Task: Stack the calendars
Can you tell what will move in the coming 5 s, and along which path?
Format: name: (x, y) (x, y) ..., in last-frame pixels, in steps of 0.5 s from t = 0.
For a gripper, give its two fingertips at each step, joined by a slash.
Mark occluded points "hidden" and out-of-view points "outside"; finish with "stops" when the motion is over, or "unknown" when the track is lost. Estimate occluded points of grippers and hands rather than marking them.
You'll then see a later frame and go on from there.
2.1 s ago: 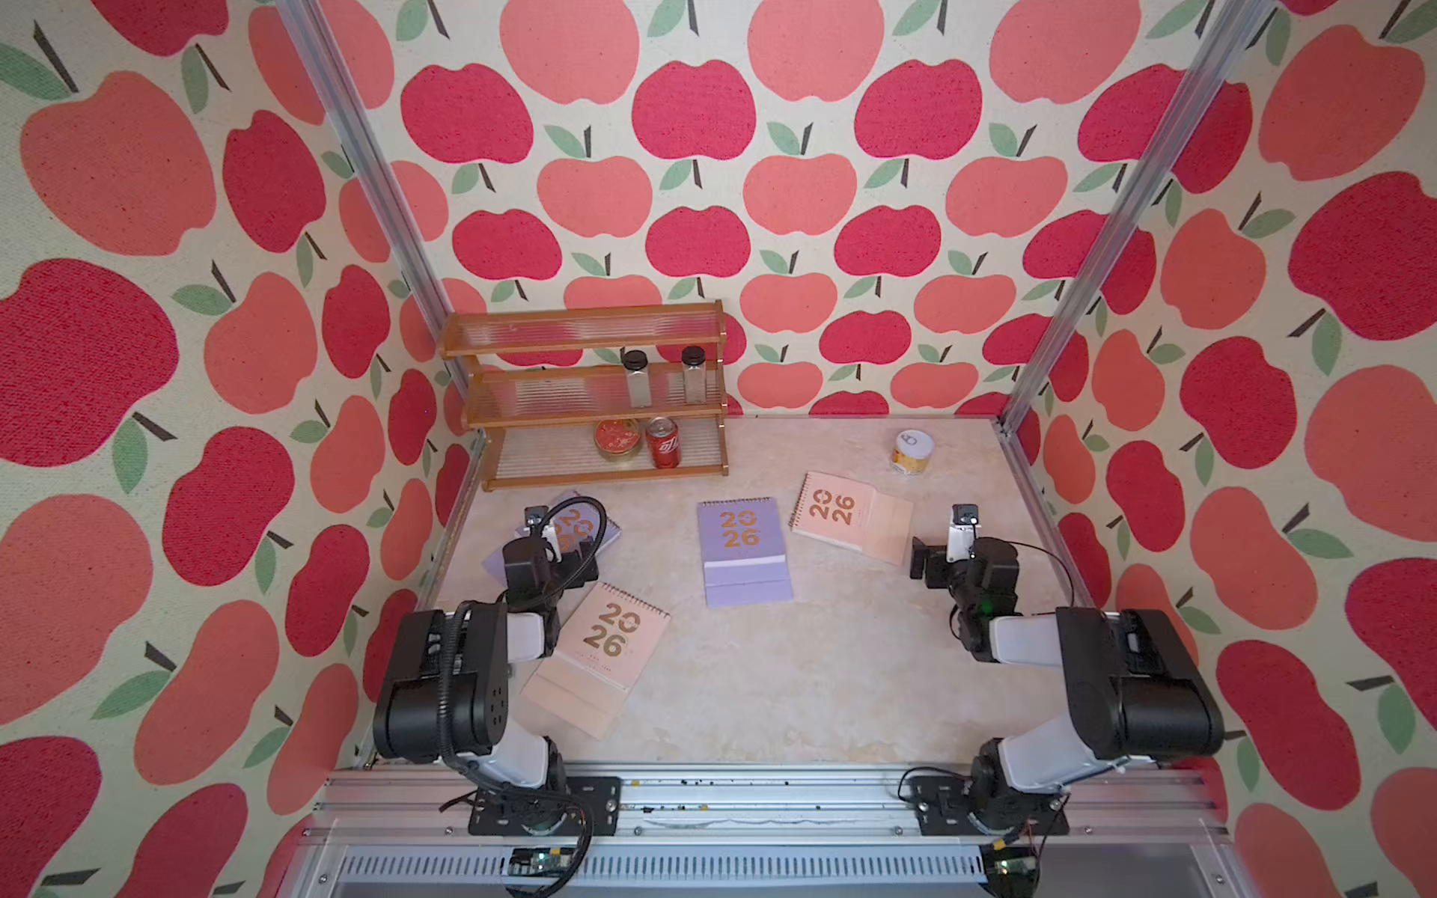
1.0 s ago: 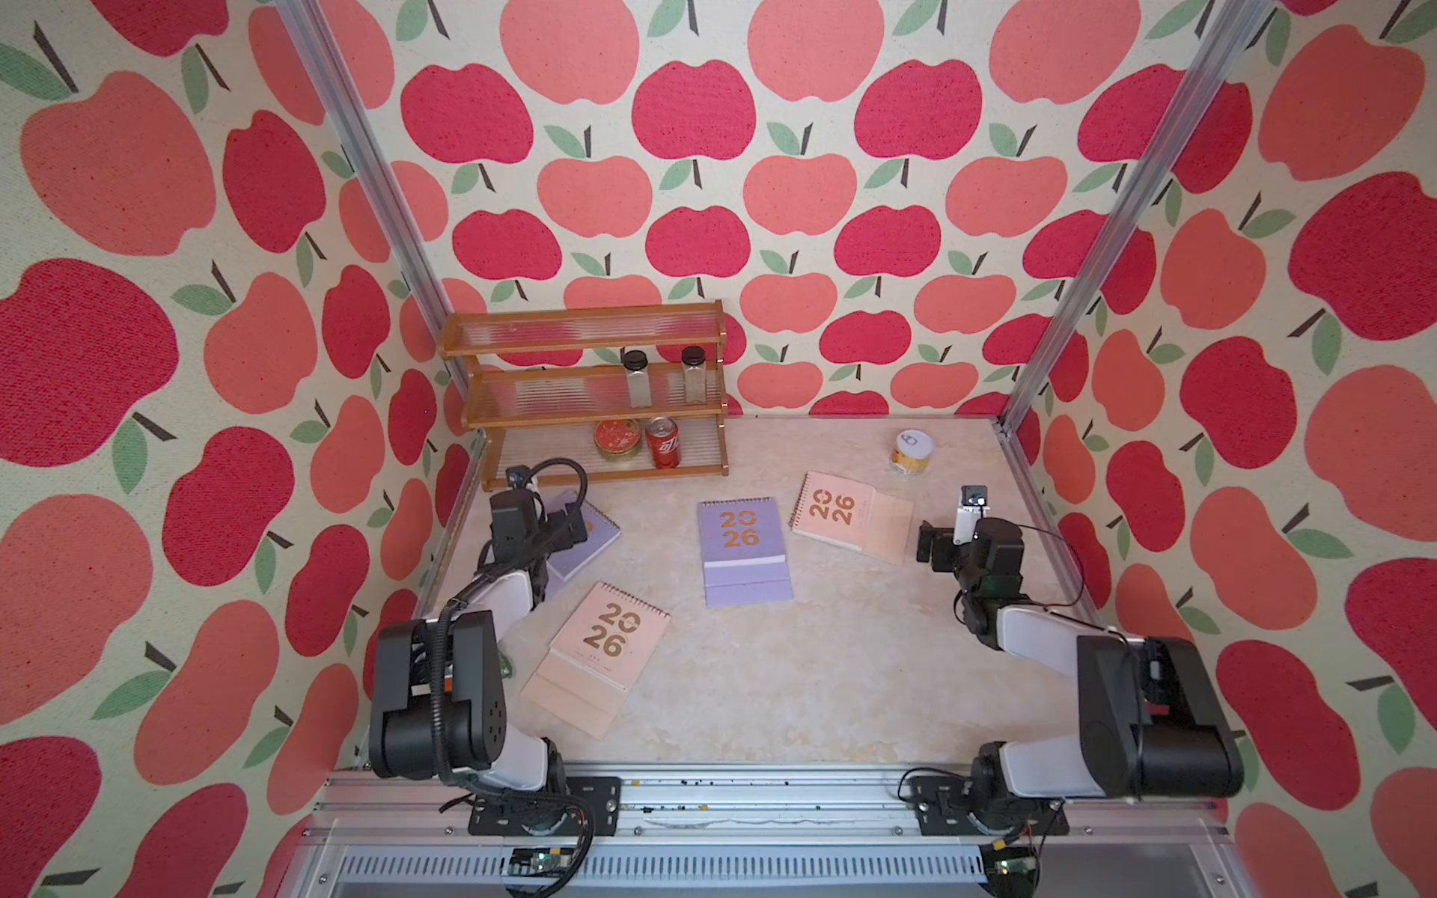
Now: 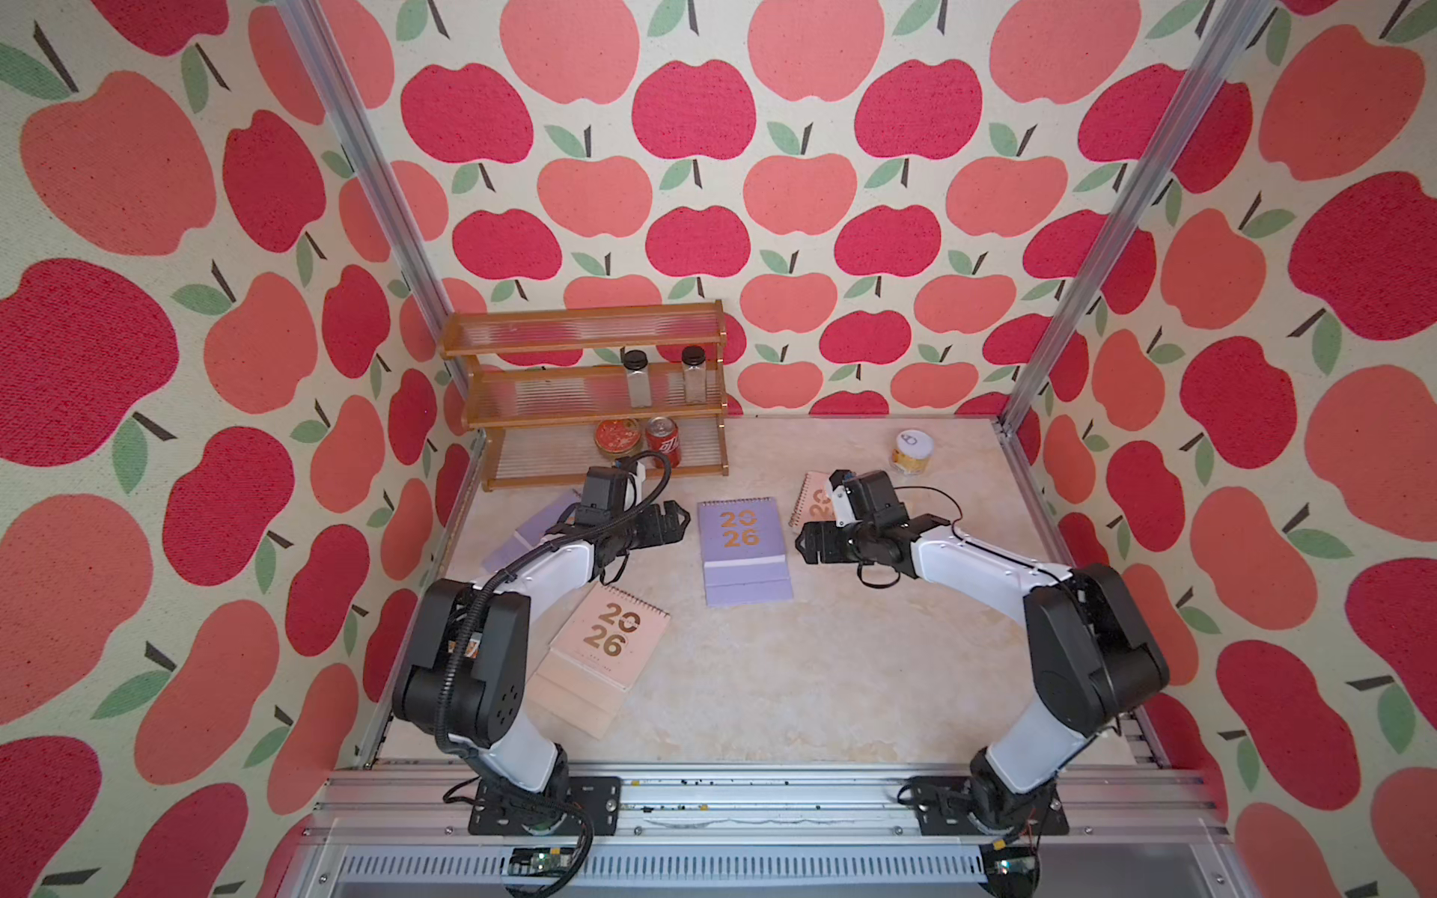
robot's left gripper: (642, 525)/(686, 517) (665, 537)/(706, 528) (682, 538)/(718, 530) (692, 543)/(722, 533) (691, 546)/(716, 536) (686, 550)/(713, 538) (687, 549)/(713, 537) (691, 548)/(715, 536) (695, 539)/(713, 530) (712, 544)/(715, 542) (710, 541)/(712, 540)
robot's right gripper: (797, 543)/(838, 542) (776, 556)/(810, 559) (760, 547)/(788, 551) (753, 546)/(774, 550) (756, 543)/(776, 546) (758, 548)/(780, 552) (751, 542)/(773, 546) (748, 540)/(770, 544) (749, 536)/(770, 541) (743, 541)/(763, 545) (768, 545)/(785, 551)

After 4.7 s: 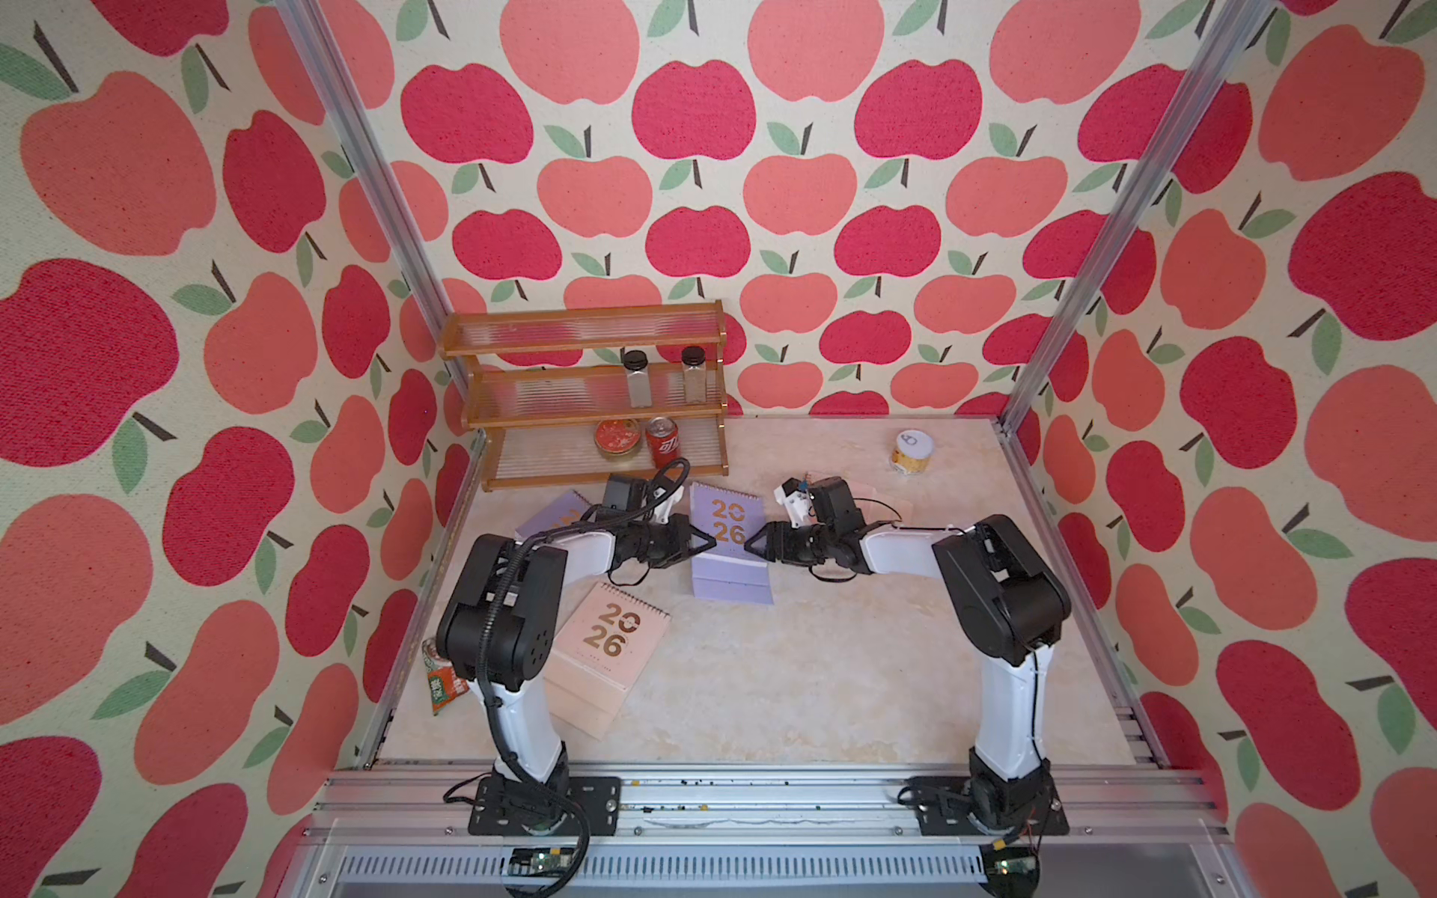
purple 2026 calendar: (730, 541) (734, 549) (736, 552) (740, 567) (766, 622) (774, 643) stops
pink 2026 calendar: (851, 516) (851, 516) (851, 516) (851, 516) (851, 516) (851, 516) (851, 516) (851, 516) (851, 516) (824, 507) (817, 505)
robot's left gripper: (710, 545)/(713, 543) (712, 550)/(714, 549) (716, 555)/(718, 555) (701, 555)/(722, 553) (644, 525)/(686, 523) (635, 524)/(679, 521) (632, 520)/(677, 516) (658, 517)/(704, 515) (662, 512)/(708, 510) (669, 512)/(713, 508) (724, 510)/(764, 506)
robot's right gripper: (746, 546)/(766, 550) (769, 538)/(780, 543) (754, 540)/(757, 542) (755, 542)/(756, 542) (786, 606)/(790, 607) (788, 618)/(799, 622) (819, 598)/(860, 608) (894, 566)/(935, 585) (885, 542)/(921, 559) (826, 540)/(861, 549) (859, 491)/(895, 498)

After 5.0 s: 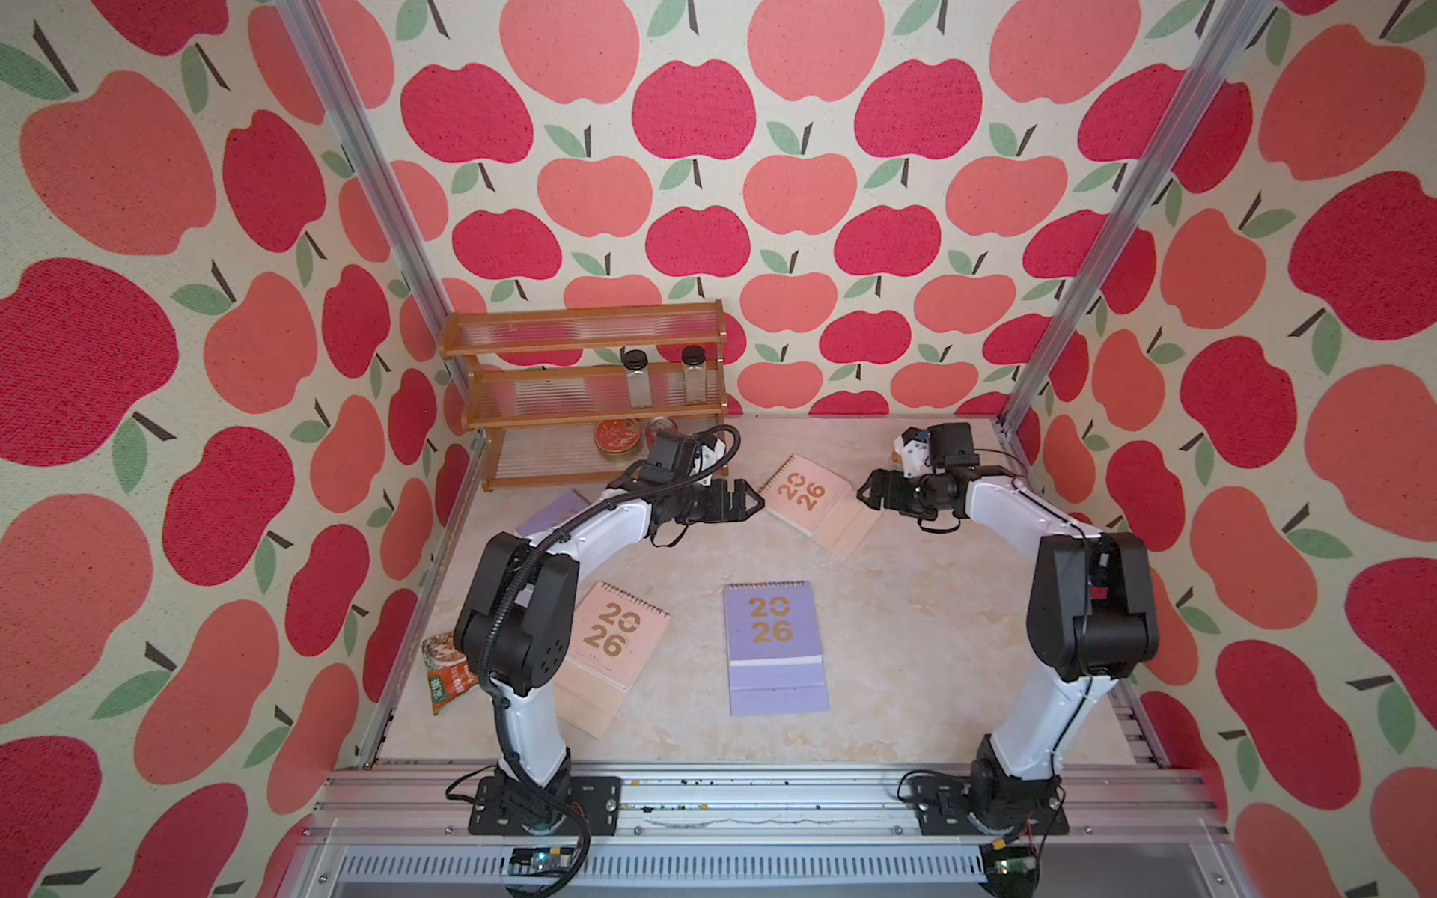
pink 2026 calendar: (817, 505) (817, 505) (817, 505) (817, 507) (817, 512) (817, 514) (815, 512) (810, 503) (808, 501) (815, 497) (786, 546)
robot's left gripper: (720, 507)/(761, 504) (739, 528)/(778, 520) (750, 524)/(786, 513) (761, 517)/(795, 507) (776, 516)/(810, 506) (778, 519)/(811, 509) (781, 518)/(810, 507) (775, 516)/(804, 505) (776, 517)/(804, 506) (763, 524)/(794, 514) (714, 479)/(754, 473)
robot's right gripper: (858, 497)/(894, 505) (849, 490)/(883, 493) (846, 485)/(879, 489) (839, 504)/(870, 509) (828, 538)/(861, 543) (840, 521)/(870, 528) (833, 508)/(855, 515) (833, 487)/(848, 496) (816, 505)/(827, 512) (824, 506)/(827, 507) (800, 547)/(803, 549)

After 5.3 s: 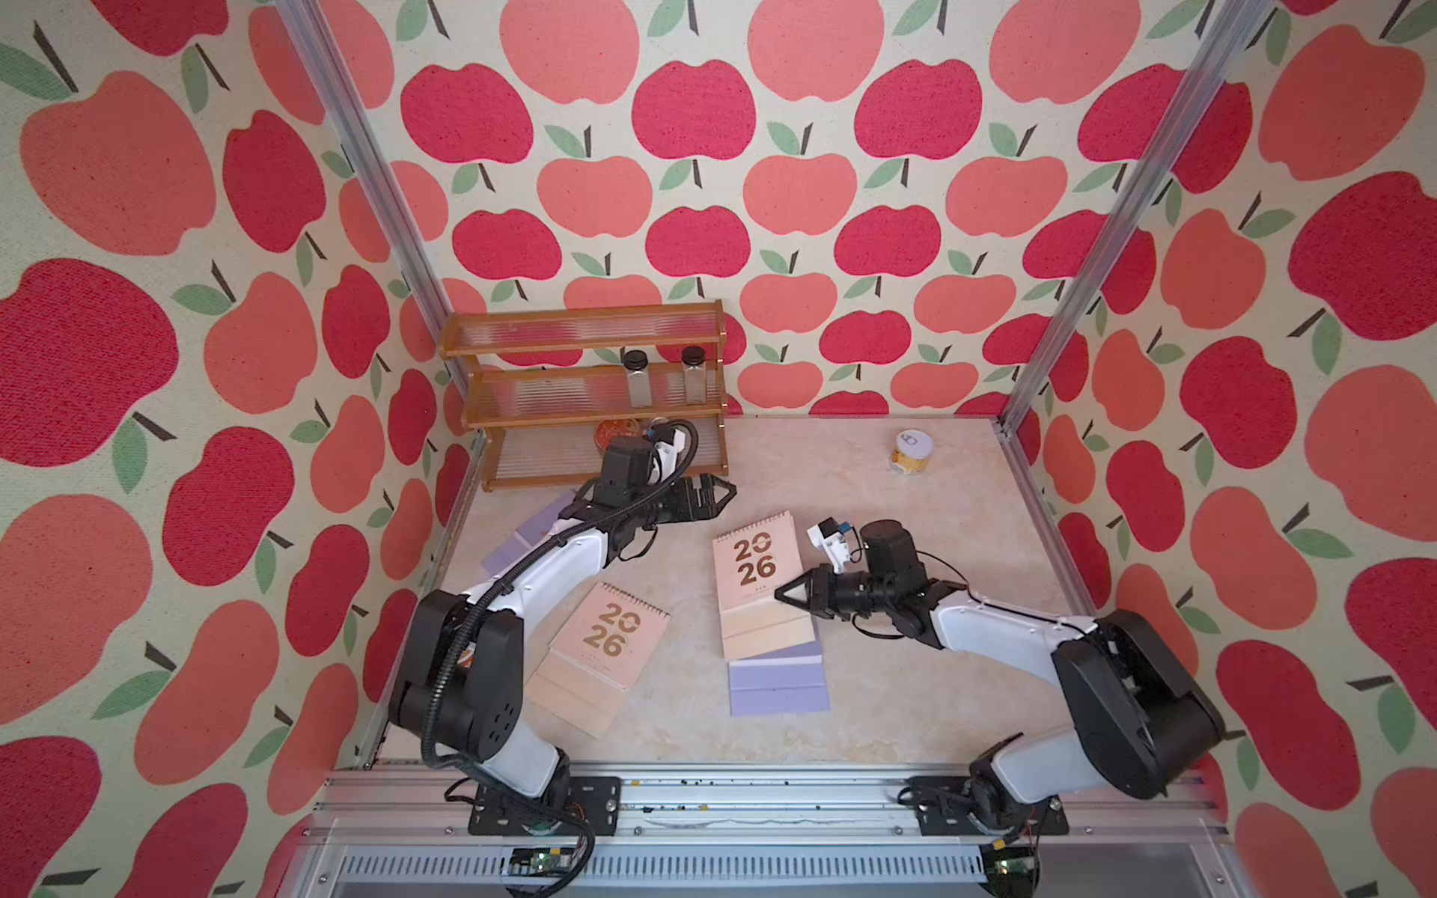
pink 2026 calendar: (763, 584) (770, 615) (781, 638) stops
robot's left gripper: (691, 495)/(733, 490) (685, 499)/(727, 497) (684, 502)/(726, 499) (684, 500)/(726, 498) (683, 502)/(726, 499) (680, 507)/(724, 505) (678, 508)/(722, 506) (677, 508)/(721, 505) (677, 509)/(720, 506) (620, 526)/(667, 512) (568, 570)/(611, 539)
robot's right gripper: (777, 593)/(780, 594) (785, 626)/(787, 627) (798, 649)/(801, 650) (792, 649)/(795, 650) (803, 652)/(824, 660) (816, 627)/(842, 633) (802, 611)/(828, 616) (795, 604)/(820, 609) (789, 599)/(813, 603) (744, 582)/(776, 578) (662, 593)/(691, 577)

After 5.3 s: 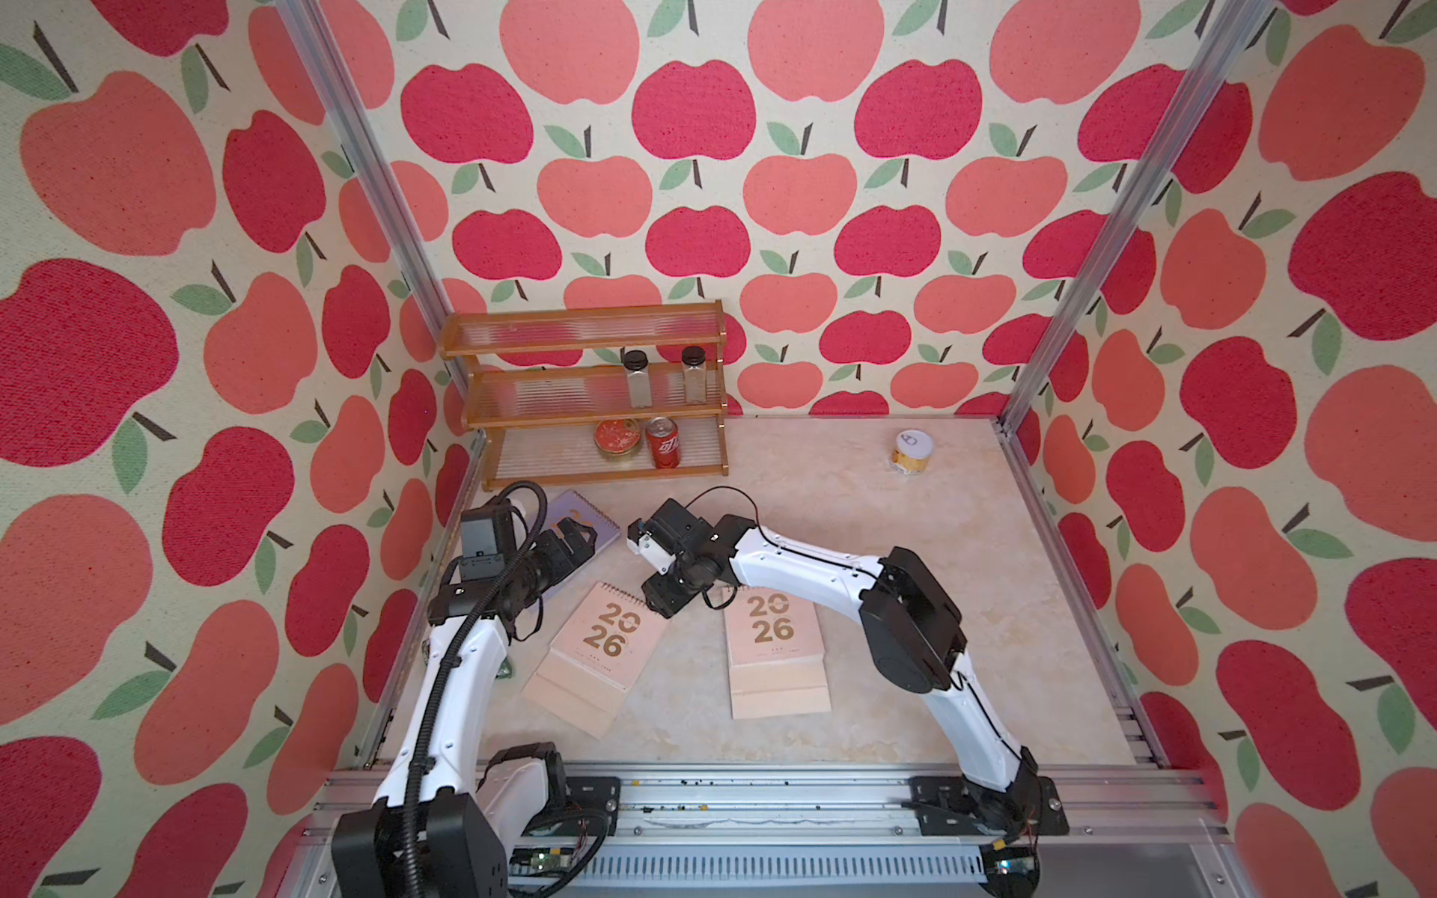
pink 2026 calendar: (597, 656) (597, 656) (597, 656) (599, 654) (587, 661) (568, 673) (568, 673) (569, 673) (588, 661) (622, 617) (624, 614)
robot's right gripper: (649, 605)/(671, 586) (648, 616)/(661, 602) (650, 610)/(657, 602) (681, 577)/(688, 570) (647, 631)/(667, 602) (630, 631)/(654, 596) (617, 647)/(638, 610) (626, 648)/(647, 612) (640, 618)/(663, 584) (663, 567)/(687, 537) (650, 563)/(683, 543)

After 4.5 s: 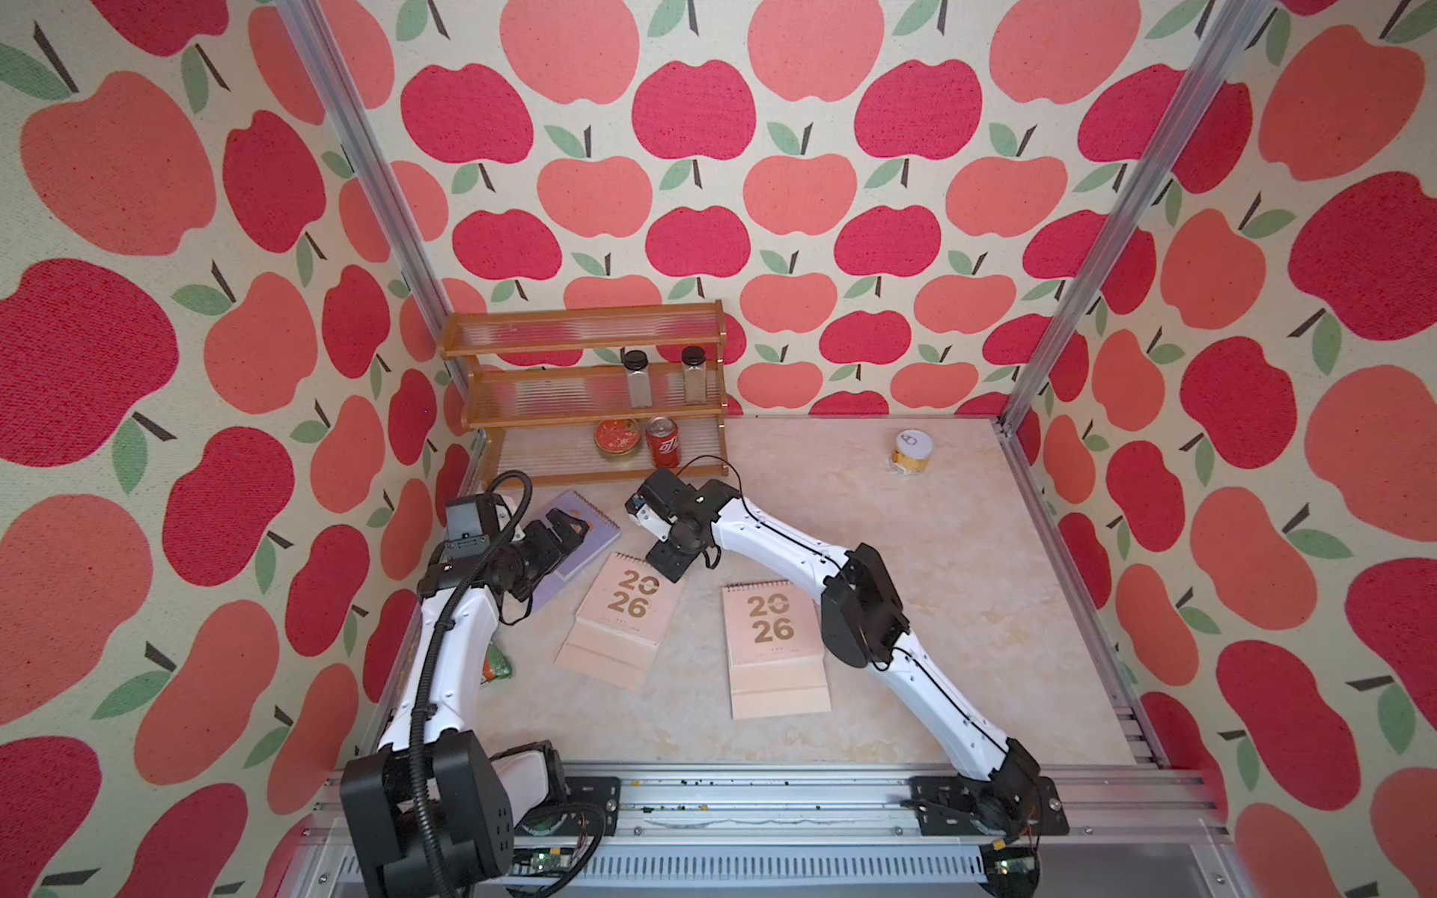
pink 2026 calendar: (622, 617) (624, 614) (624, 613) (624, 613) (624, 613) (626, 611) (626, 607) (626, 600) (632, 588) (674, 560) (732, 581)
robot's left gripper: (545, 566)/(583, 528) (566, 574)/(604, 538) (568, 577)/(606, 541) (573, 583)/(610, 547) (582, 590)/(618, 555) (592, 590)/(625, 557) (593, 589)/(625, 558) (591, 589)/(623, 557) (600, 590)/(630, 558) (607, 579)/(639, 549) (628, 532)/(666, 516)
robot's right gripper: (662, 569)/(686, 540) (654, 565)/(686, 543) (647, 587)/(684, 581) (651, 595)/(688, 596) (652, 603)/(688, 607) (646, 593)/(680, 600) (649, 581)/(678, 590) (651, 574)/(675, 583) (639, 565)/(654, 570) (661, 560)/(666, 561) (758, 559)/(761, 560)

